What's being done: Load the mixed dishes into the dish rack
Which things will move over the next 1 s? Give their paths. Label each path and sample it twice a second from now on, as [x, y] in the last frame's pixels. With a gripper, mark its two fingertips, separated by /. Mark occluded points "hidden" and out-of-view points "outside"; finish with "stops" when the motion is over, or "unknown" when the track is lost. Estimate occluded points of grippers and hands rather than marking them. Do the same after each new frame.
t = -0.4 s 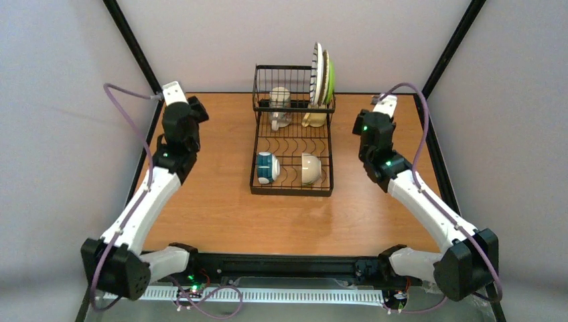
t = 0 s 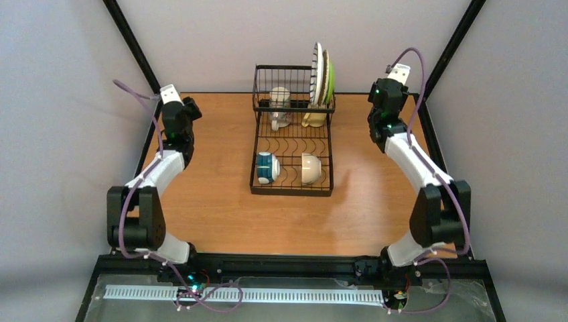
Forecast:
right gripper: [382, 122]/[372, 118] [381, 125]/[370, 122] [380, 137]/[369, 133]

